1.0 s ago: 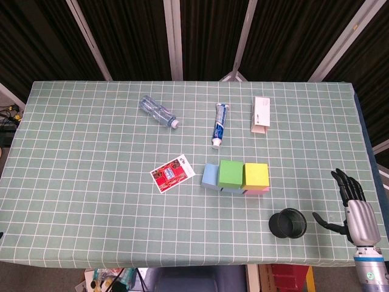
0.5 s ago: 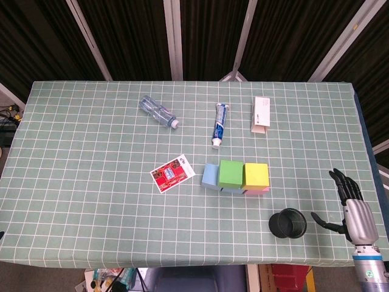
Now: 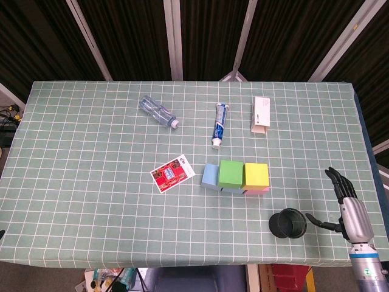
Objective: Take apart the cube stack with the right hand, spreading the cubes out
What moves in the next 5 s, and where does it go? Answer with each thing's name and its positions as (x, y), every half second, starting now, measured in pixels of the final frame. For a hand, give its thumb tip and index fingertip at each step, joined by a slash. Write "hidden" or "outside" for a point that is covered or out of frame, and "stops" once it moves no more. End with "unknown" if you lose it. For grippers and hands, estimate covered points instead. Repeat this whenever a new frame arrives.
yellow cube: (255, 176) (255, 176) (255, 176) (255, 176) (256, 175) (259, 168) (274, 150) (283, 131) (283, 119) stops
pink cube: (256, 182) (256, 182) (256, 182) (256, 182) (256, 182) (258, 175) (274, 159) (306, 141) (318, 136) (305, 151) (289, 178)
right robot hand: (306, 215)/(326, 171) (292, 205)/(304, 161) (271, 199)/(279, 157) (257, 197)/(262, 157) (254, 194)/(260, 155) (256, 186)/(265, 148) (271, 169)/(285, 133) (302, 152)/(319, 115) (313, 148)/(334, 112) (301, 160)/(318, 125) (303, 158)/(320, 120)

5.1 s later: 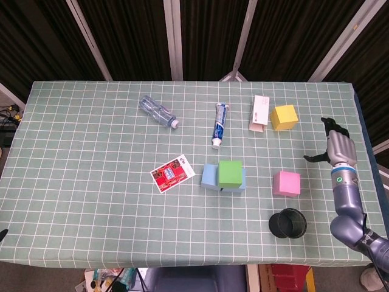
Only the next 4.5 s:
green cube: (230, 174) (230, 174) (230, 174) (230, 174) (230, 174) (229, 169) (231, 150) (238, 127) (240, 119) (240, 119)
light blue cube: (233, 180) (233, 180) (233, 180) (233, 180) (233, 180) (233, 178) (232, 167) (232, 158) stops
right robot hand: (305, 157)/(322, 119) (292, 187)/(301, 143) (268, 210)/(272, 164) (253, 201)/(259, 159) (242, 194)/(249, 154) (235, 186)/(246, 147) (235, 170)/(252, 132) (246, 158)/(266, 120) (270, 175)/(288, 135) (305, 205)/(326, 163)

